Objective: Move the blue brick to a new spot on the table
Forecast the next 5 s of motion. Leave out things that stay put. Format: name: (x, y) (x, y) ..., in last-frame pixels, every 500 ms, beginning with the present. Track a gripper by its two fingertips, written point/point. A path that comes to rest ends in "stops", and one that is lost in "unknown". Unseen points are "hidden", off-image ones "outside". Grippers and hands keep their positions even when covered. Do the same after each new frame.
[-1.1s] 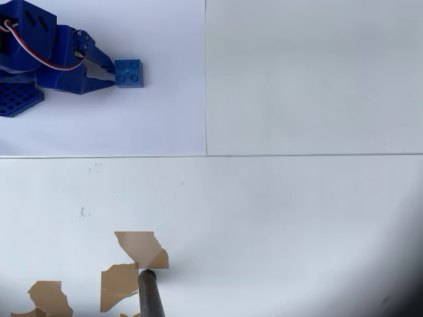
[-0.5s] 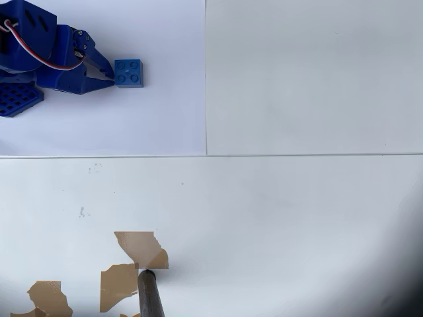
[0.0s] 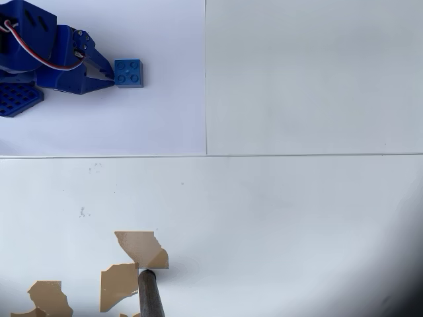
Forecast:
blue brick: (129, 73) (129, 73) (129, 73) (129, 73) (129, 73) (129, 73) (129, 73) (123, 108) (116, 143) (100, 173) (81, 189)
gripper: (114, 81)/(114, 81) (114, 81)/(114, 81) (114, 81)/(114, 81) (107, 61)/(107, 59) (130, 75)/(133, 45) (125, 76)/(126, 43) (130, 88)/(130, 55) (129, 88)/(129, 72) (131, 119)/(137, 102) (83, 182)/(96, 171) (69, 196)/(84, 189)

